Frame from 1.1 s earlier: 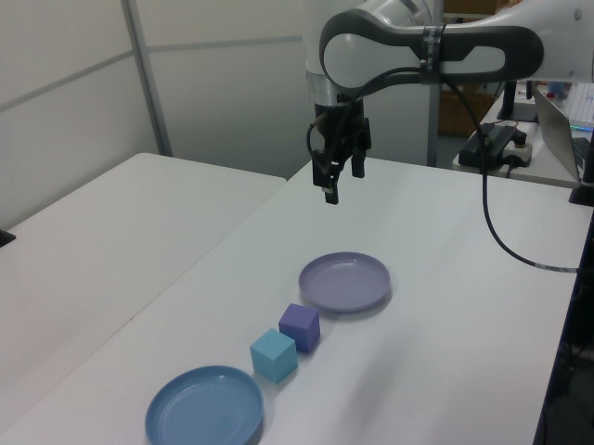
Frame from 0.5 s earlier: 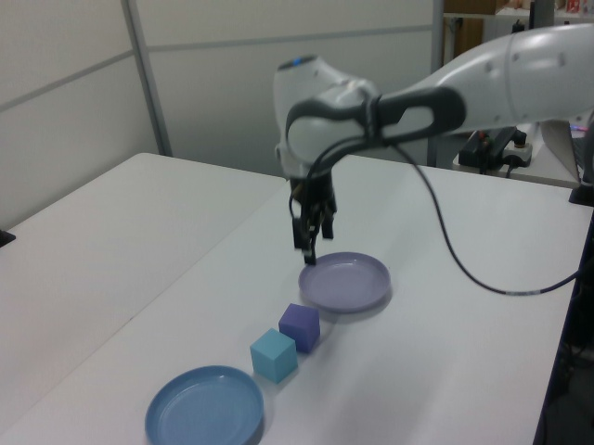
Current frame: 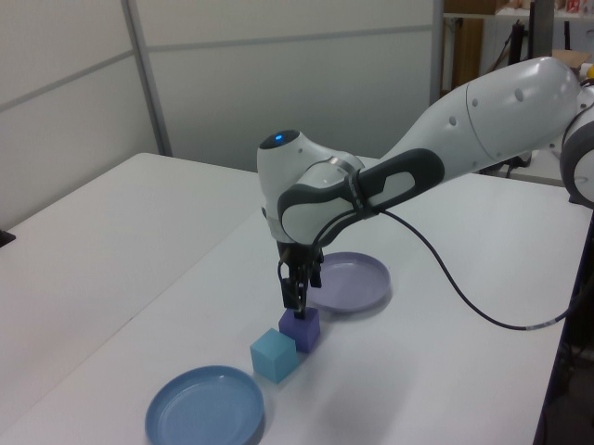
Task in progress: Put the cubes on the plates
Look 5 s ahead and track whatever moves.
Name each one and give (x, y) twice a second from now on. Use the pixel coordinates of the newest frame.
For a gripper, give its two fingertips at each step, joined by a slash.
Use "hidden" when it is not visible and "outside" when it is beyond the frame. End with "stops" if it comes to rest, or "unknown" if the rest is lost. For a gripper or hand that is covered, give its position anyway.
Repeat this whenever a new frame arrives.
purple cube: (300, 328) (300, 328) (298, 328) (298, 329) (298, 330) (298, 325) (312, 288) (336, 273) (338, 279) stops
gripper: (316, 289)/(301, 318) (316, 299)/(301, 329) (314, 299)/(299, 329) (312, 300)/(296, 330) (311, 309)/(296, 340) (311, 322)/(301, 342) (328, 275)/(315, 292) (351, 264)/(337, 281) (333, 263)/(311, 287) (292, 329)/(259, 358) (288, 338)/(255, 365)

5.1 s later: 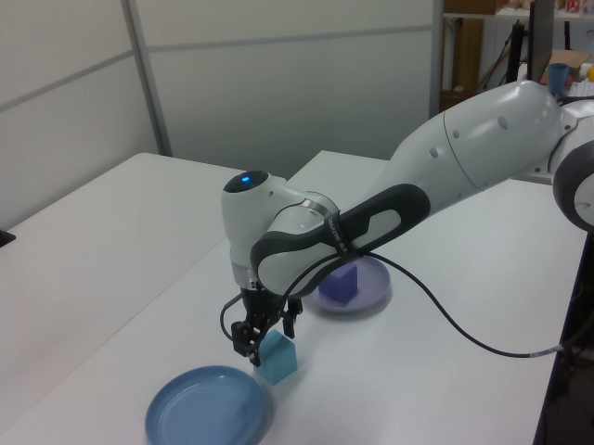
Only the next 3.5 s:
light blue cube: (274, 357) (268, 355) (230, 353) (207, 389) stops
gripper: (288, 339)/(255, 365) (278, 344)/(257, 361) (240, 341)/(218, 359) (218, 376)/(193, 395) (220, 331)/(177, 359) (286, 226)/(250, 252) (349, 177)/(322, 202) (358, 173)/(330, 194)

